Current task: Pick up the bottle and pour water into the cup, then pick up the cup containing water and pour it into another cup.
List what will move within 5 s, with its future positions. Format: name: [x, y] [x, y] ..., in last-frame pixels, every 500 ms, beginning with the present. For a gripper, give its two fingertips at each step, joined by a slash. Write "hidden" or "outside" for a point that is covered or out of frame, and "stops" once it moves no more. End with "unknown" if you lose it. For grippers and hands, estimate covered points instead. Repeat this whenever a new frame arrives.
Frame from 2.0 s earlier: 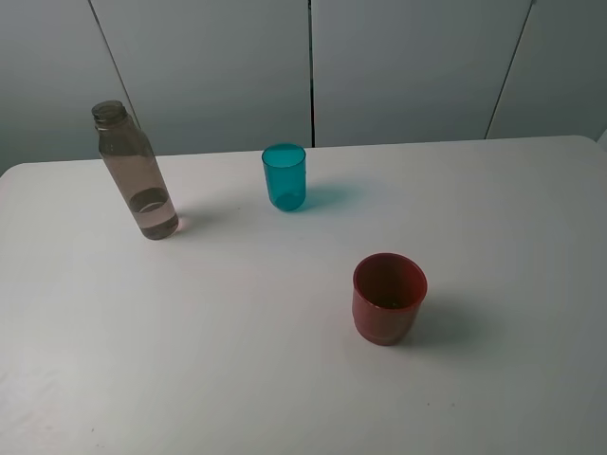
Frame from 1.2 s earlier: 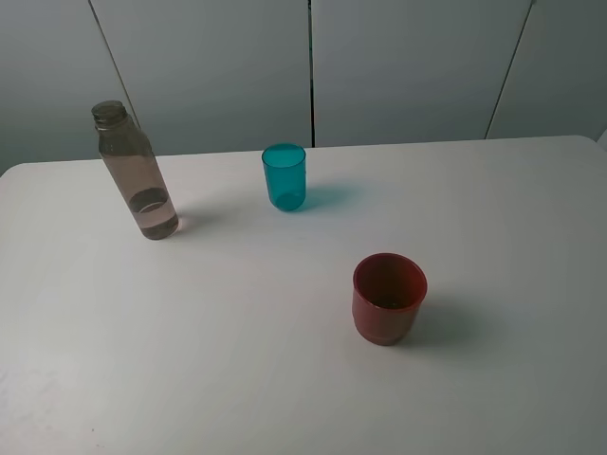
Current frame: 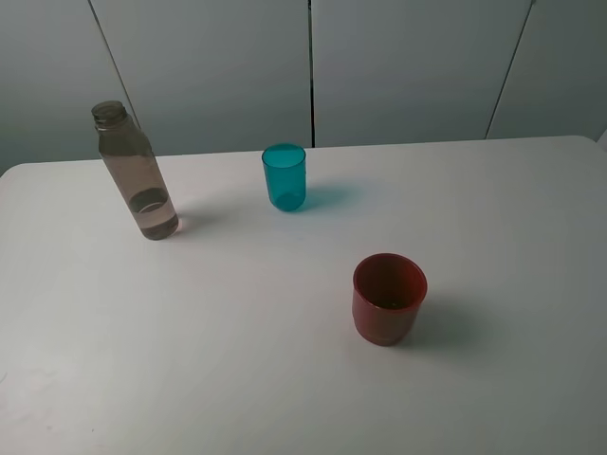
smoky transparent bottle: [136, 172] [136, 172] [136, 172] [136, 172] [136, 172] [136, 172] [136, 172] [137, 171] [140, 171] [143, 171] [162, 158]
black robot gripper: outside outside [22, 161]/[0, 156] [60, 169]/[30, 164] [98, 177]/[60, 171] [133, 183]/[88, 176] [156, 182]/[113, 174] [171, 180]/[128, 172] [175, 179]/[129, 171] [179, 179]/[132, 169] [193, 173]/[152, 155]

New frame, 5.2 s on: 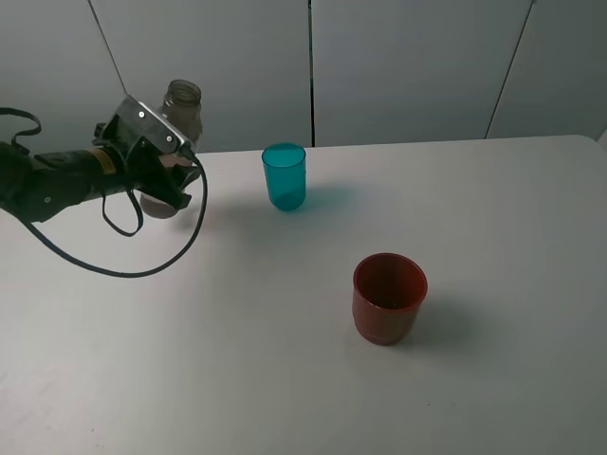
smoky transparent bottle: [172, 151] [180, 152] [188, 154] [196, 151] [205, 146] [206, 141] [206, 137] [208, 131] [211, 123] [216, 120] [218, 113]
black robot gripper: [200, 171]/[161, 148] [205, 173]/[170, 144] [210, 174]/[178, 139] [216, 169]/[189, 128] [221, 163]/[201, 120] [222, 159]/[203, 115] [220, 157]/[207, 111] [219, 152]/[212, 106] [220, 145]/[219, 100] [222, 143]/[226, 99] [224, 138]/[232, 95]

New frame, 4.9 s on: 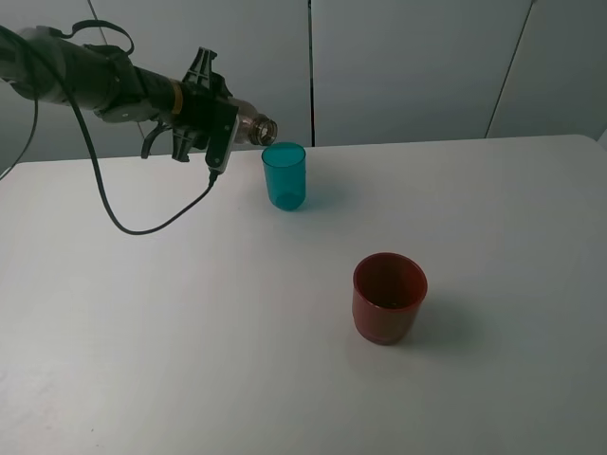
smoky transparent bottle: [218, 114] [219, 112] [219, 111] [219, 110] [219, 110] [220, 105] [221, 95] stops
black robot gripper: [224, 138]/[231, 95] [223, 137]/[232, 94] [223, 136]/[234, 94] [223, 136]/[235, 94] [223, 136]/[235, 94] [223, 131]/[235, 89] [224, 120]/[235, 78] stops

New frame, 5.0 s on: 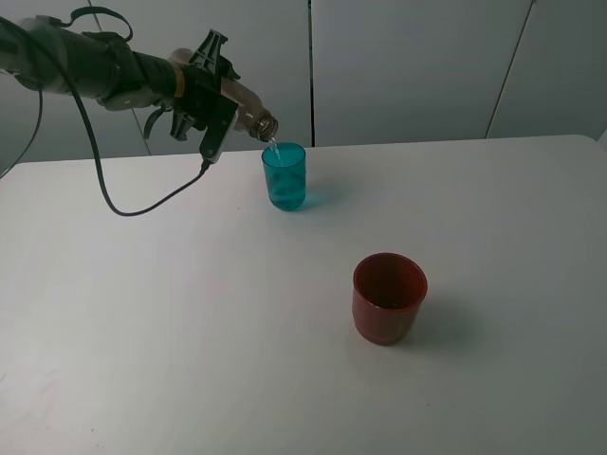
smoky transparent bottle: [223, 94] [221, 90] [224, 88] [228, 86] [231, 85] [231, 86] [231, 86] [230, 86] [219, 85] [206, 89] [178, 133]
black robot gripper: [222, 118]/[240, 77] [220, 115]/[238, 73] [220, 111]/[245, 71] [221, 106]/[252, 68] [221, 103]/[255, 68] [219, 102]/[256, 71] [219, 102]/[256, 71] [221, 104]/[253, 72] [231, 105]/[223, 84] [236, 112]/[193, 98] [210, 150]/[167, 136]

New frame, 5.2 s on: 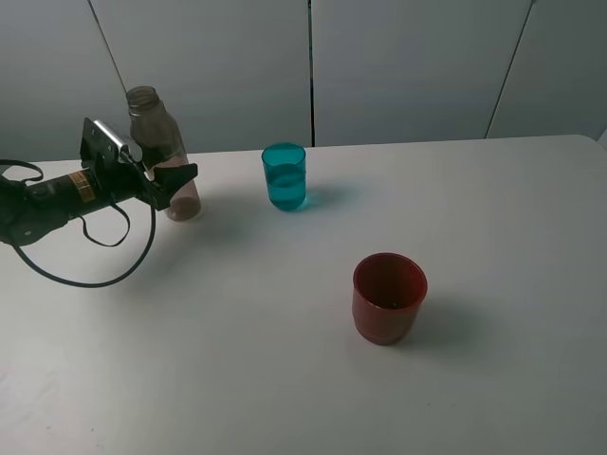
black robot gripper: [197, 169]/[155, 155] [199, 171]/[156, 156] [196, 149]/[163, 126] [198, 70]/[162, 48] [230, 78]/[203, 48] [275, 204]/[266, 163] [307, 190]/[269, 173] [312, 203]/[267, 189] [312, 207]/[267, 193] [311, 206]/[267, 191] [309, 195]/[269, 180]

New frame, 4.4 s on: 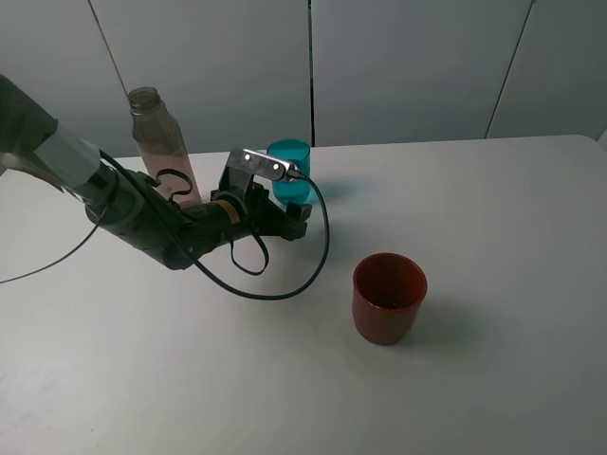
teal translucent cup: [289, 172] [292, 171] [294, 171] [294, 170] [294, 170] [294, 170] [303, 160] [315, 155] [337, 173] [332, 178] [343, 188]
black robot gripper: [311, 209]/[267, 193] [309, 197]/[269, 183] [309, 187]/[271, 173] [314, 181]/[271, 169] [316, 178]/[271, 166] [315, 179]/[271, 166] [323, 170]/[283, 152] [333, 167]/[298, 142] [346, 194]/[327, 149] [334, 208]/[330, 154] [339, 222]/[345, 162]

